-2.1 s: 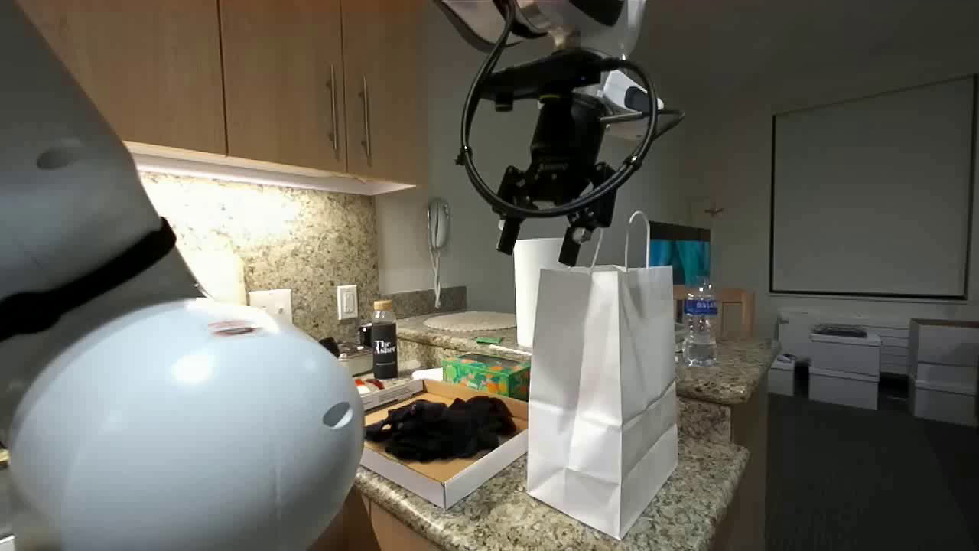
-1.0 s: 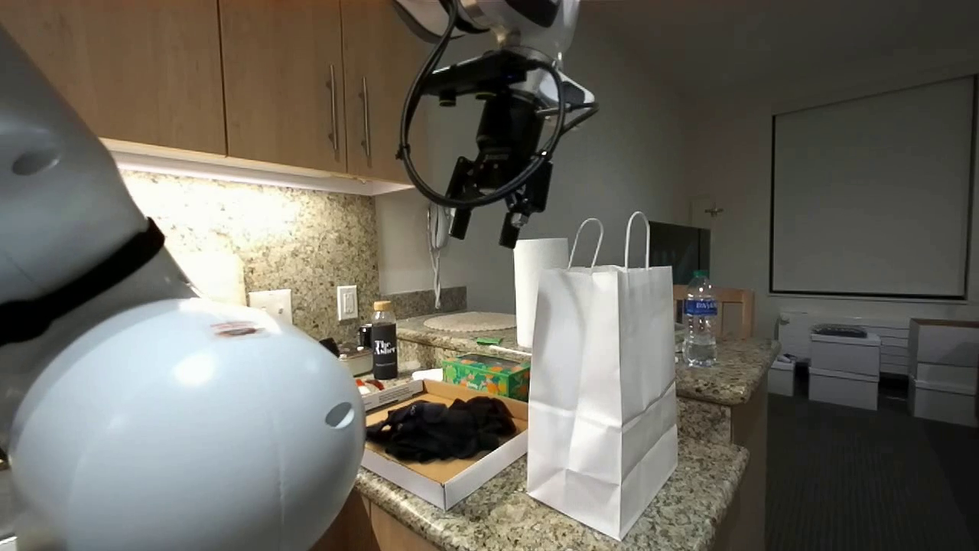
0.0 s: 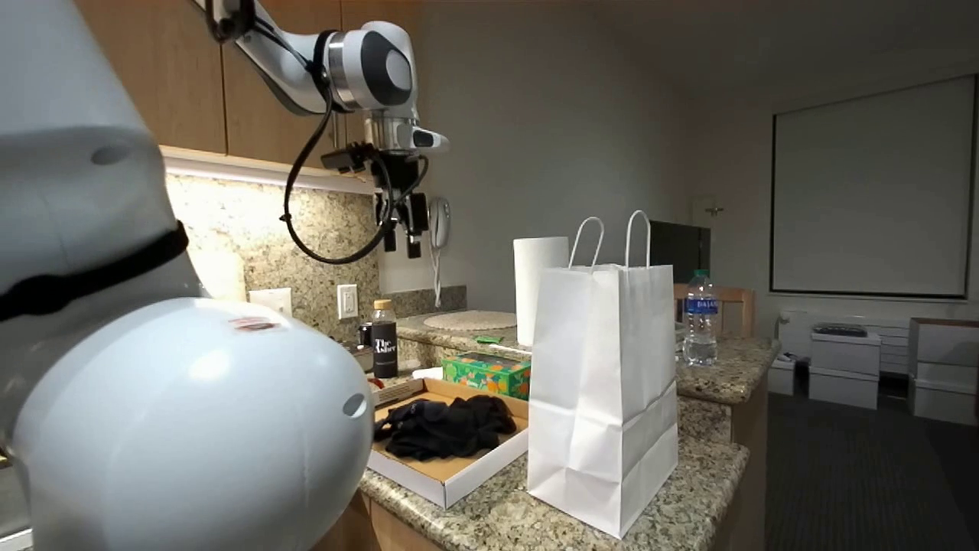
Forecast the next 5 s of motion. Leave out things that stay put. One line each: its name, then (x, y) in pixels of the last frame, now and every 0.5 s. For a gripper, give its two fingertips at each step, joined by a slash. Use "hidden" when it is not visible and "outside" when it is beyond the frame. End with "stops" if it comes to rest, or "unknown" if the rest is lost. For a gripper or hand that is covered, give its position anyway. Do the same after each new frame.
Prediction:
black glove: (424, 427) (424, 427) (424, 427) (424, 427) (424, 427) (421, 423) (407, 379) (392, 332) (378, 285) (399, 223) (421, 161)
gripper: (414, 258)/(392, 252) (423, 323)/(398, 318) (424, 371)/(405, 360) (427, 406)/(416, 392) (414, 436)/(408, 423) (414, 430)/(411, 424) (404, 410)/(403, 407) (387, 342)/(385, 342) (387, 259)/(383, 260) (398, 203)/(394, 205) (423, 126)/(419, 129)

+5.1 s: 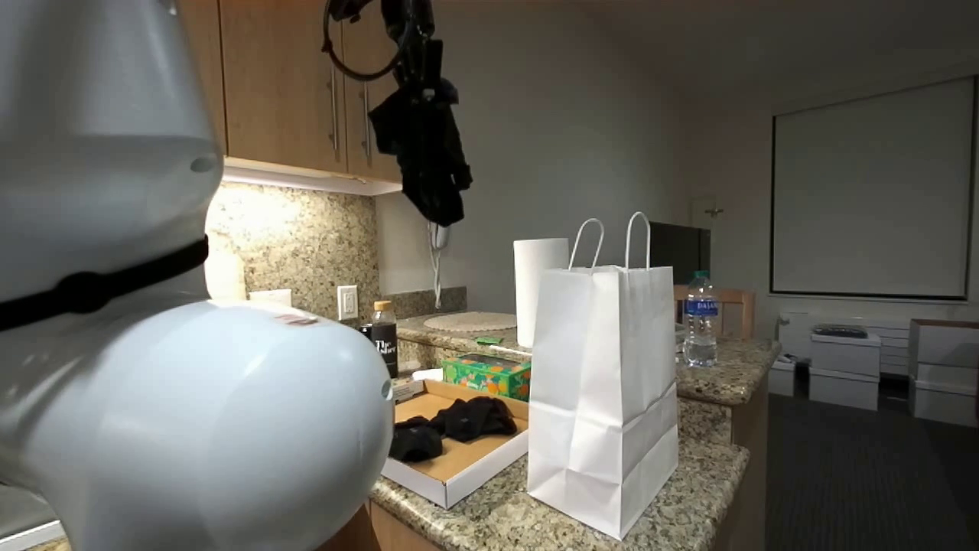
black glove: (424, 153) (506, 113) (544, 104) (554, 116) (592, 127) (606, 157) (590, 170) (592, 185) (597, 197) (584, 201) (588, 229)
gripper: (430, 117)/(425, 120) (513, 65)/(506, 70) (555, 62)/(547, 68) (563, 71)/(555, 76) (603, 81)/(593, 85) (620, 118)/(610, 121) (593, 133)/(584, 135) (601, 156)/(592, 158) (609, 168)/(600, 169) (596, 172)/(587, 171) (603, 201)/(595, 199)

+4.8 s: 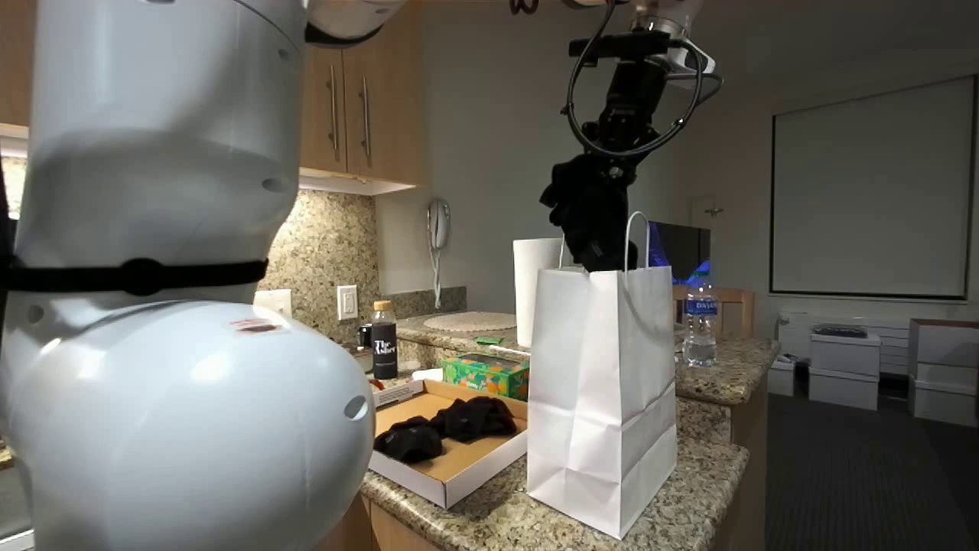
black glove: (590, 217) (585, 247) hidden hidden hidden hidden hidden hidden hidden hidden hidden
gripper: (603, 192)/(594, 190) (609, 205)/(589, 200) (622, 200)/(582, 192) (619, 169)/(574, 167) (569, 147)/(529, 150) (486, 195)/(455, 194) (484, 201)/(453, 200) (465, 262)/(437, 258) (454, 320)/(430, 315) (456, 339)/(433, 332) (454, 368)/(432, 361)

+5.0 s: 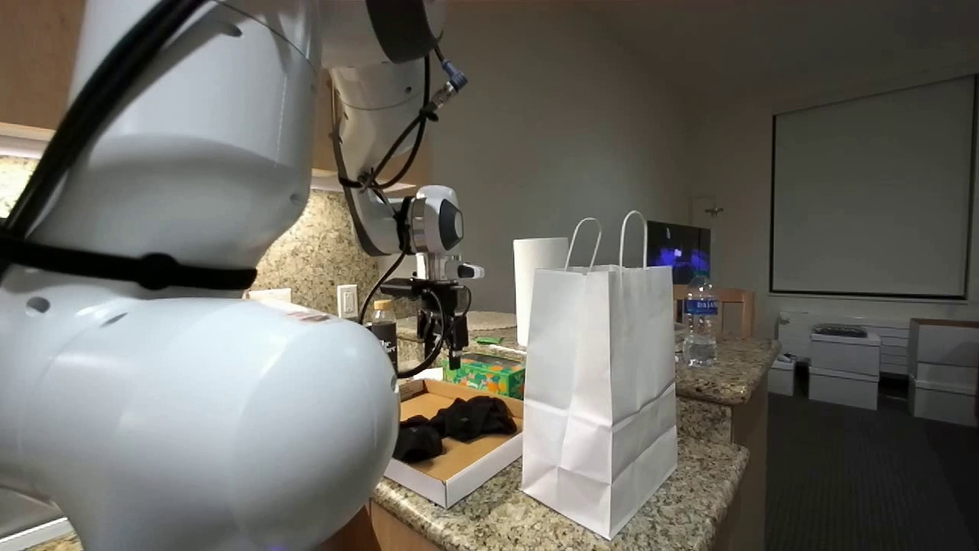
black glove: (476, 418) (476, 418) (476, 418) (473, 418) (471, 419) (459, 384) (462, 313) (476, 230) (541, 189) (590, 185) (605, 221)
gripper: (454, 368)/(432, 361) (466, 406)/(444, 397) (473, 424)/(454, 416) (470, 424)/(460, 420) (466, 424)/(462, 423) (463, 385)/(460, 385) (464, 312)/(460, 312) (476, 225)/(471, 227) (544, 174)/(538, 176) (596, 179)/(589, 180) (609, 220)/(601, 219)

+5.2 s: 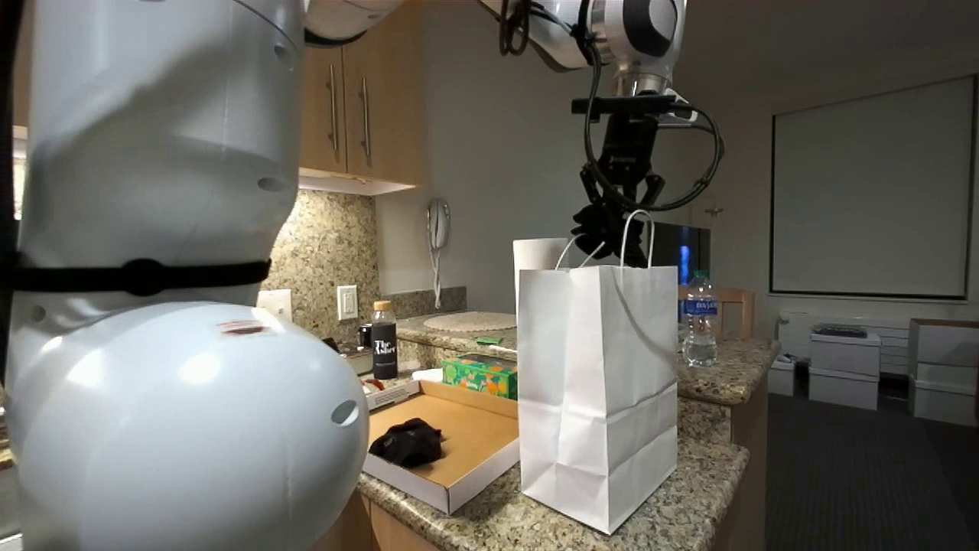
gripper: (613, 234)/(605, 233) (622, 251)/(596, 247) (634, 246)/(585, 238) (628, 218)/(579, 209) (587, 179)/(541, 171) (550, 210)/(511, 218) (556, 232)/(526, 253) (574, 246)/(550, 278) (575, 256)/(552, 290) (577, 263)/(554, 291) (584, 262)/(562, 287)

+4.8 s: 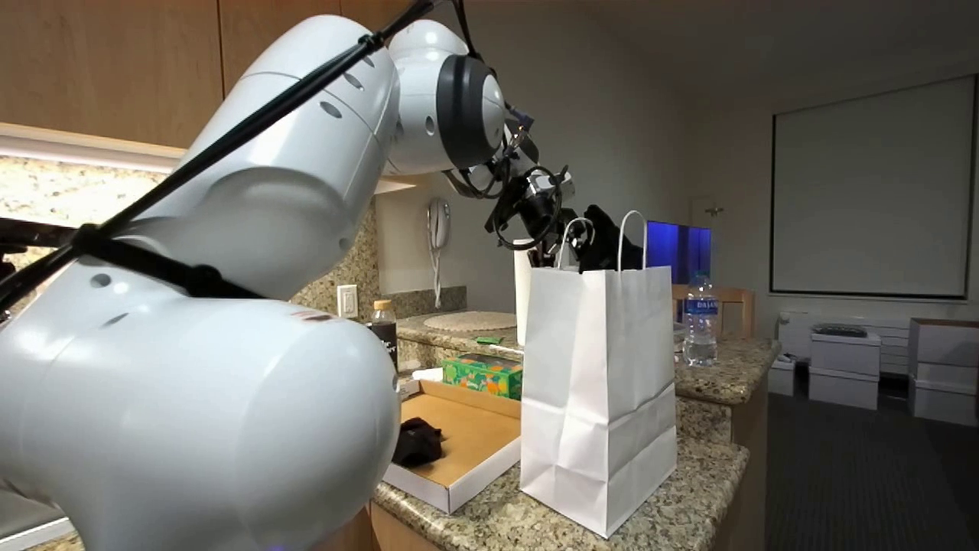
gripper: (581, 261)/(558, 287) (583, 268)/(564, 288) (584, 257)/(574, 268) (590, 248)/(584, 258) (587, 246)/(582, 254) (587, 233)/(585, 240) (598, 225)/(599, 233) (603, 214)/(605, 221) (587, 214)/(584, 217) (578, 235)/(573, 239) (582, 243)/(576, 248)

